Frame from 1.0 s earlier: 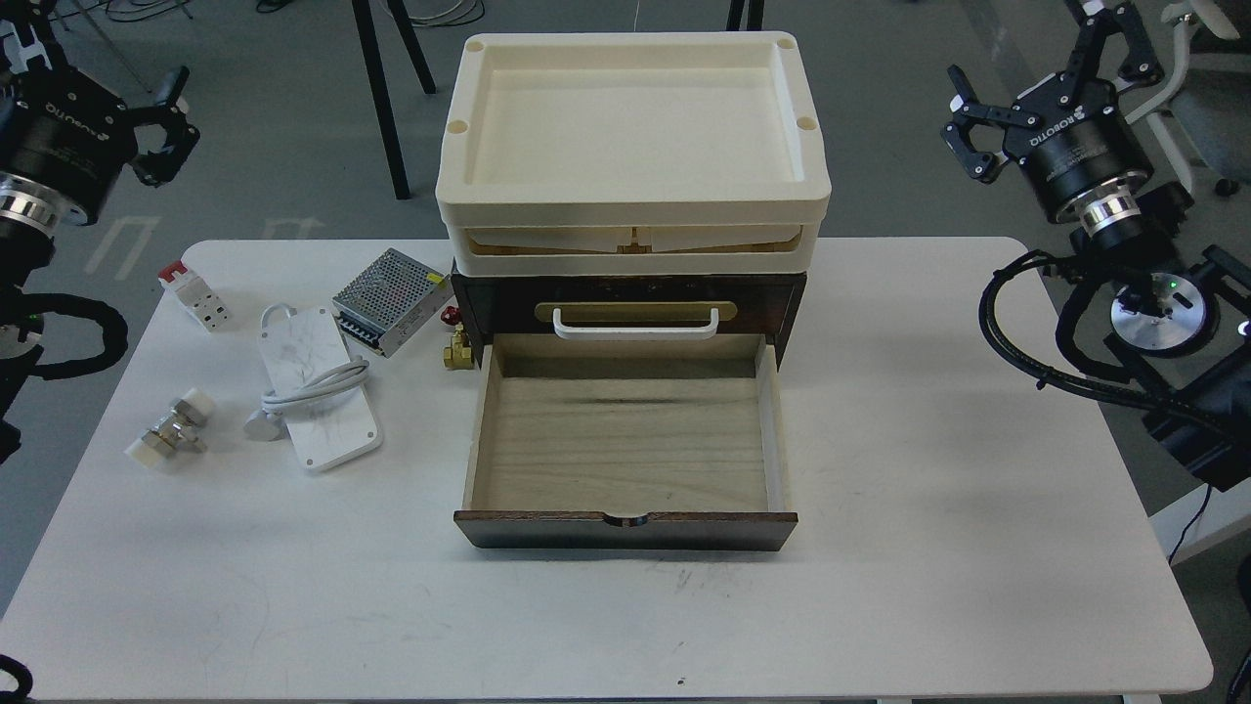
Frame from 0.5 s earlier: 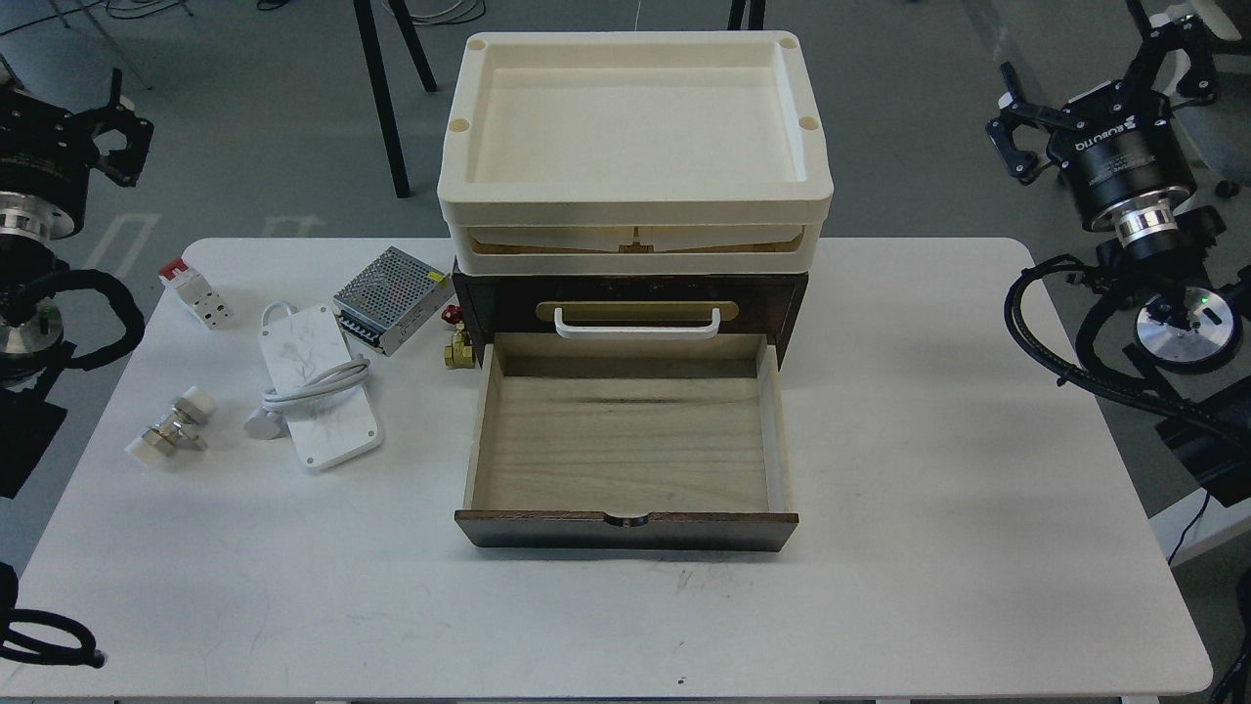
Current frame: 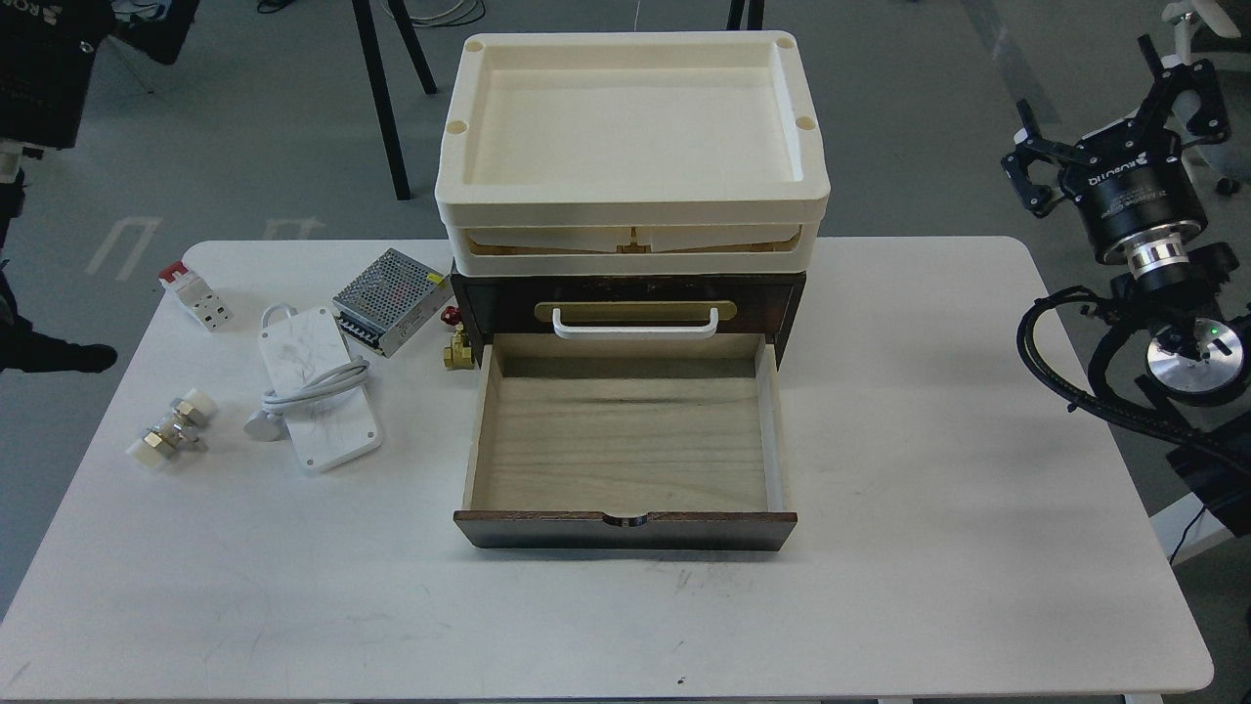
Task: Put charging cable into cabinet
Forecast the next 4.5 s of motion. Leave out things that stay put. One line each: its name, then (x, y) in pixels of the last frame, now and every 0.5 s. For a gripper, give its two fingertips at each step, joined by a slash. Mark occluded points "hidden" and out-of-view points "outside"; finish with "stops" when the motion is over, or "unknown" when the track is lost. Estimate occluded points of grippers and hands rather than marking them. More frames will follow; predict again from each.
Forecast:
white power strip with coiled cable: (319, 389) (319, 389) (319, 389) (319, 389) (323, 386) (335, 370) (381, 399) (578, 444) (575, 419) (596, 435)
robot's left gripper: outside (346, 339)/(295, 329) (347, 411)/(290, 369) (325, 403)/(285, 372) (309, 391)/(309, 390) (286, 343)/(286, 343) (350, 392)/(350, 392) (548, 411)/(548, 411) (541, 400)/(539, 400) (548, 408)/(508, 391)
robot's right gripper: (1149, 47)/(1033, 107) (1176, 65)/(1056, 119) (1179, 74)/(1059, 126) (1177, 79)/(1058, 131) (1174, 97)/(1057, 147) (1179, 98)/(1062, 149) (1204, 100)/(1084, 151) (1233, 108)/(1113, 161) stops

